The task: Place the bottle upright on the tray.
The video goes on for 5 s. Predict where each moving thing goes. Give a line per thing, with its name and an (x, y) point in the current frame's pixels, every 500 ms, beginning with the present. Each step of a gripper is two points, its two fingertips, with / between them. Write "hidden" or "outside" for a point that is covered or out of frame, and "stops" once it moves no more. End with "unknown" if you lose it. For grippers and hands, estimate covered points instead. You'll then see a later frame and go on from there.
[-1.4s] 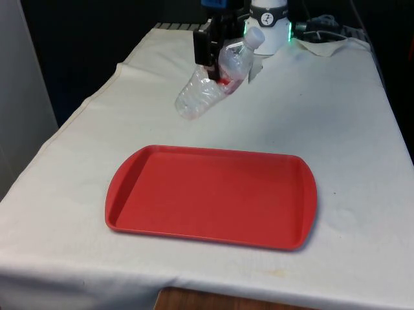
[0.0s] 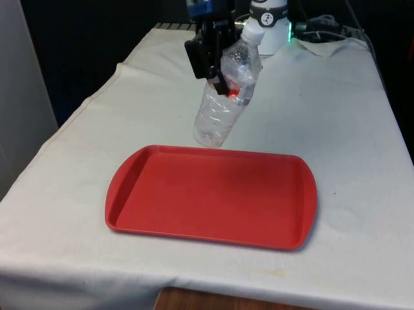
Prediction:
clear plastic bottle: (228, 92) (227, 101) (226, 111) (225, 121) (220, 133) (218, 139) (214, 142) (214, 144) (216, 146) stops
black robot gripper: (224, 92)/(237, 78) (223, 103)/(236, 88) (221, 113)/(235, 98) (220, 123)/(234, 107) (213, 135)/(229, 120) (212, 141)/(227, 126) (208, 145)/(224, 130) (208, 148)/(224, 132) (210, 150)/(225, 133) (211, 151)/(227, 134) (208, 153)/(230, 133)

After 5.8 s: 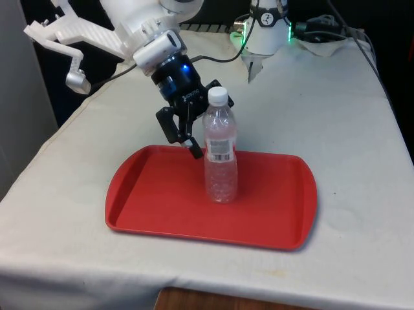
black robot gripper: (199, 156)/(234, 128) (198, 152)/(234, 126) (198, 146)/(234, 121) (197, 139)/(233, 115) (195, 130)/(232, 107) (193, 122)/(230, 99) (191, 112)/(230, 90) (189, 101)/(228, 82) (186, 91)/(225, 72) (185, 84)/(224, 66) (184, 77)/(222, 59)

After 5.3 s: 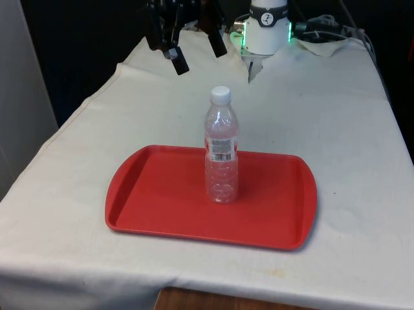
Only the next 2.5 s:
black robot gripper: (183, 72)/(221, 55) (185, 73)/(221, 56) (185, 75)/(219, 57) (183, 75)/(216, 57) (181, 75)/(212, 57) (179, 74)/(207, 57)

